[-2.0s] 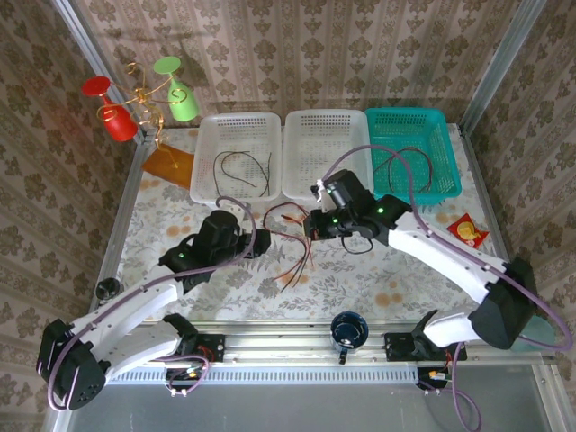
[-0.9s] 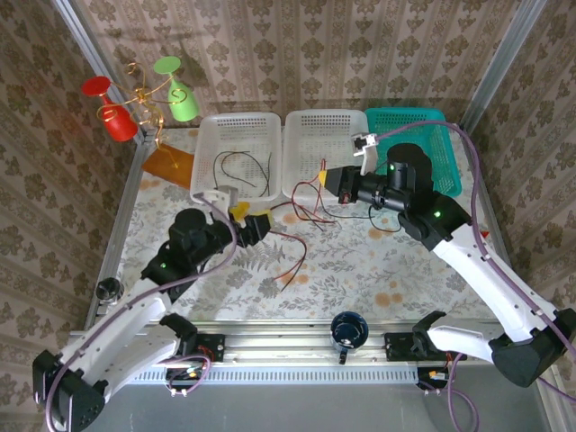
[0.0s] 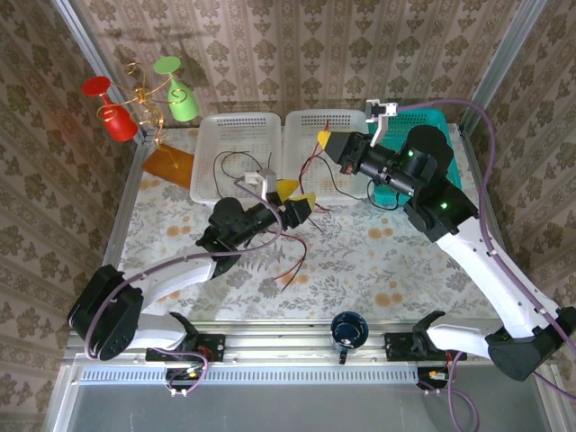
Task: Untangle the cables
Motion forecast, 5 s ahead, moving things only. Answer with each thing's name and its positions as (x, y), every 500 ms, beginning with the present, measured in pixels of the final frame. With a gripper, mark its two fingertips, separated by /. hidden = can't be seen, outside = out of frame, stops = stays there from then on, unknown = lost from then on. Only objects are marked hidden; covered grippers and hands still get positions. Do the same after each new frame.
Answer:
red cable: (311, 171) (311, 158) (314, 158) (311, 157) (307, 155) (309, 154) (312, 153) (317, 161) (336, 169) (386, 163) (440, 149)
black cable: (322, 187) (320, 176) (326, 176) (322, 177) (318, 178) (313, 177) (284, 180) (266, 188) (256, 199) (212, 198) (189, 199)
robot's left gripper: (298, 183)/(314, 195) (311, 178)/(326, 194) (329, 192)/(348, 214) (340, 189)/(361, 209) (315, 162)/(338, 176) (334, 169)/(334, 170) (304, 186)/(305, 187) (267, 212)/(267, 213) (234, 214)/(234, 215) (180, 206)/(180, 206) (147, 214)/(148, 214)
robot's right gripper: (320, 135)/(321, 135) (316, 119)/(317, 119) (316, 118)/(316, 118) (314, 117)/(314, 117) (309, 122)/(310, 122) (319, 120)/(319, 120) (363, 115)/(363, 115) (387, 130)/(388, 130) (428, 145)/(429, 145) (450, 151)/(451, 151) (463, 152)/(463, 153)

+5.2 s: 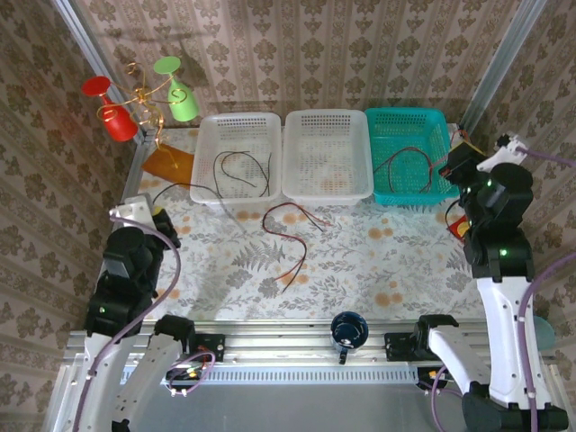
red cable: (459, 144) (392, 99) (413, 112) (416, 125) (407, 141) (398, 157) (396, 162) stops
black cable: (192, 203) (193, 207) (209, 213) (217, 213) (219, 208) (221, 203) (230, 174) (238, 138) (254, 146) (254, 158) (246, 162)
robot's left gripper: (158, 209)/(159, 209) (171, 206)/(172, 206) (178, 208)/(179, 208) (191, 212)/(192, 212) (193, 213)/(194, 213) (193, 205)/(194, 204) (198, 166)/(199, 166) (205, 113)/(206, 113) (232, 134)/(232, 135) (233, 170)/(234, 170) (223, 168)/(242, 170)
robot's right gripper: (463, 142)/(463, 143) (463, 67)/(464, 67) (447, 46)/(448, 46) (427, 124)/(428, 124) (414, 180)/(414, 180) (411, 161)/(426, 170) (414, 153)/(430, 164) (409, 170)/(426, 181) (405, 169)/(422, 179) (408, 170)/(425, 180) (401, 163)/(419, 173)

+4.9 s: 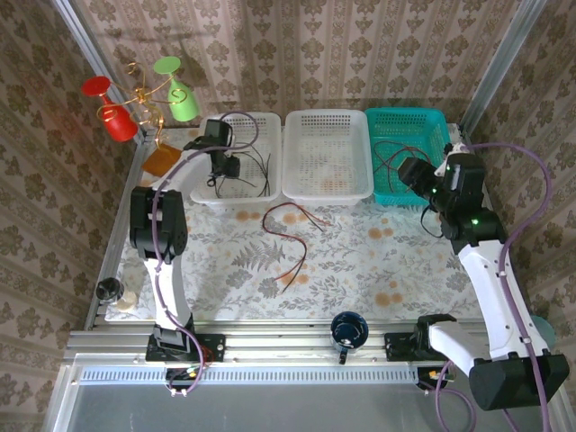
red cable: (292, 234) (292, 234) (292, 234) (292, 234) (292, 234) (292, 234) (292, 234) (292, 233) (292, 233) (287, 221) (285, 215)
black cable: (291, 237) (291, 237) (291, 237) (291, 237) (291, 237) (291, 237) (291, 237) (291, 237) (291, 237) (288, 227) (286, 220)
robot's left gripper: (222, 170)/(233, 171) (216, 151)/(238, 155) (221, 178)/(244, 183) (227, 231)/(248, 234) (225, 238)/(246, 240) (223, 239)/(244, 241) (222, 242)/(243, 244) (225, 244)/(246, 248) (228, 242)/(248, 249) (234, 236)/(252, 252) (247, 231)/(261, 241)
robot's right gripper: (406, 164)/(423, 174) (377, 180)/(395, 188) (335, 229)/(352, 237) (309, 261)/(324, 271) (288, 263)/(297, 273) (287, 265)/(294, 273) (289, 269)/(293, 274) (290, 273)/(292, 275) (291, 272)/(291, 272) (284, 238)/(284, 239) (276, 219)/(277, 220)

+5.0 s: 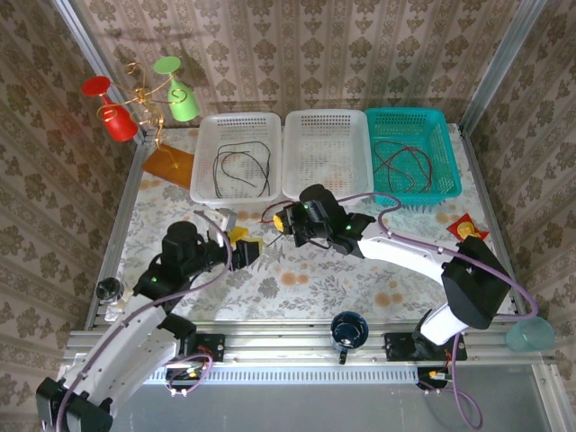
red cable: (285, 215) (284, 215) (284, 215) (283, 213) (278, 220) (274, 227) (271, 233) (276, 236) (285, 238) (305, 231) (340, 207)
black cable: (286, 220) (284, 218) (284, 218) (280, 216) (274, 218) (268, 220) (264, 220) (270, 215) (275, 212) (278, 204) (273, 189)
robot's left gripper: (248, 231)/(262, 241) (261, 231)/(270, 236) (266, 235)/(269, 237) (252, 230)/(252, 230) (224, 222)/(224, 223) (212, 218)/(213, 218) (229, 197)/(229, 197) (243, 191)/(243, 191) (247, 192)/(247, 192) (234, 185)/(234, 185) (191, 180)/(191, 180)
robot's right gripper: (276, 219)/(276, 220) (273, 217)/(273, 218) (272, 216)/(272, 217) (277, 212)/(277, 213) (343, 181)/(343, 182) (392, 162)/(392, 162) (324, 186)/(335, 193) (271, 222)/(285, 228) (262, 229)/(265, 231) (303, 219)/(304, 219) (356, 208)/(358, 208)

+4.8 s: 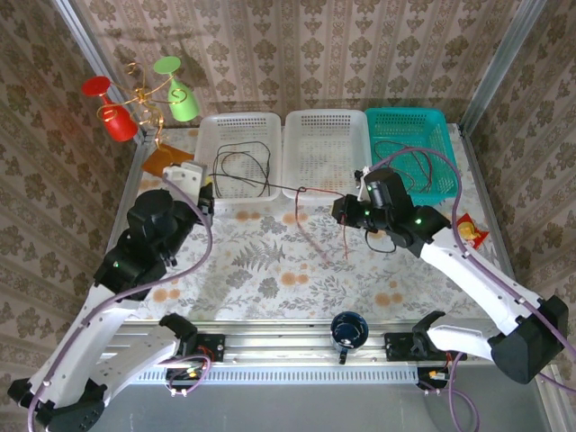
red cable: (321, 219) (369, 189) (457, 225) (450, 203) (436, 187) (422, 172) (409, 161) (406, 163) (403, 164) stops
black cable: (275, 198) (268, 175) (212, 212) (234, 212) (247, 213) (261, 214) (272, 214) (272, 214) (272, 214) (272, 213) (269, 205)
robot's left gripper: (206, 178)/(206, 178) (169, 182)/(169, 182) (149, 190)/(149, 190) (175, 198)/(175, 198) (215, 213)/(215, 213) (232, 212)/(232, 212) (234, 212)/(234, 212) (235, 213)/(236, 213) (235, 215)/(236, 215) (234, 216)/(235, 216) (229, 202)/(229, 202)
robot's right gripper: (333, 209)/(334, 209) (404, 202)/(405, 202) (455, 206)/(457, 207) (445, 173)/(446, 174) (451, 106)/(452, 107) (443, 79)/(444, 80) (424, 136)/(425, 137) (410, 171)/(411, 172) (409, 163)/(410, 164) (406, 163)/(415, 166) (406, 146)/(427, 155)

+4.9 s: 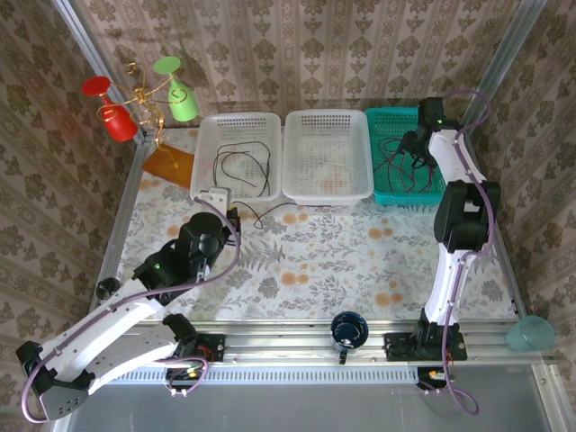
black cable: (272, 211) (259, 181) (247, 151) (234, 121) (220, 101) (229, 158) (242, 166) stops
robot's left gripper: (230, 206)/(231, 206) (221, 185)/(222, 185) (230, 126)/(230, 126) (192, 56)/(193, 56) (179, 45)/(180, 45) (220, 118)/(220, 118) (240, 161)/(240, 161) (239, 170)/(250, 174) (218, 128)/(249, 138) (206, 176)/(238, 186) (181, 202)/(214, 204)
robot's right gripper: (407, 151)/(427, 159) (402, 148)/(423, 160) (402, 154)/(423, 168) (403, 154)/(424, 167) (403, 151)/(425, 165) (403, 150)/(424, 164) (405, 151)/(426, 165) (403, 162)/(425, 176) (400, 164)/(429, 181) (388, 205)/(420, 210) (392, 204)/(425, 206)

